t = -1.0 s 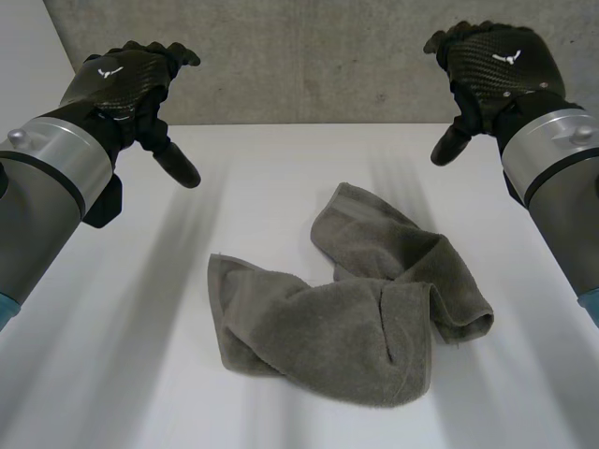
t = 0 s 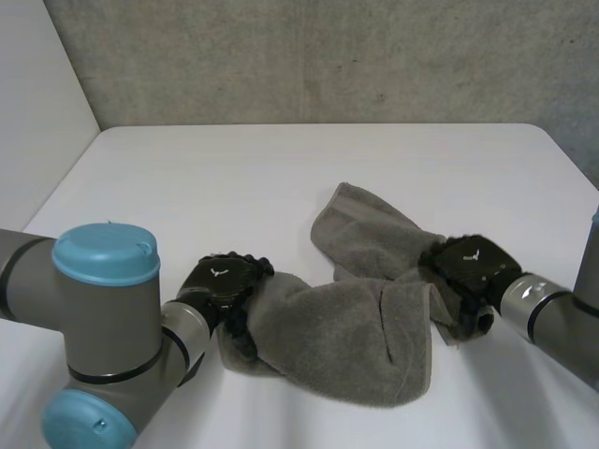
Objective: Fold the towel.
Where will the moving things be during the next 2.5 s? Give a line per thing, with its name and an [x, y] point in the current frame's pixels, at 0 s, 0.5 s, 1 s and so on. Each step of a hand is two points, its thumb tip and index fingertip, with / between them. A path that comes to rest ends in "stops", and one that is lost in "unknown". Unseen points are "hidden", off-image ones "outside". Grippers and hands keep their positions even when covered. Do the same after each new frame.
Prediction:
gray towel: [358, 307] [351, 259] [340, 295] [379, 268] stops
left robot hand: [251, 355]/[270, 272] [238, 272]/[253, 224] [204, 251]/[213, 223] [208, 246]/[218, 164] [279, 350]/[310, 279] [294, 292]/[315, 254]
right robot hand: [465, 331]/[424, 268] [528, 210]/[510, 164] [418, 279]/[390, 242] [483, 238]/[469, 203] [480, 268]/[466, 238] [480, 271]/[465, 240]

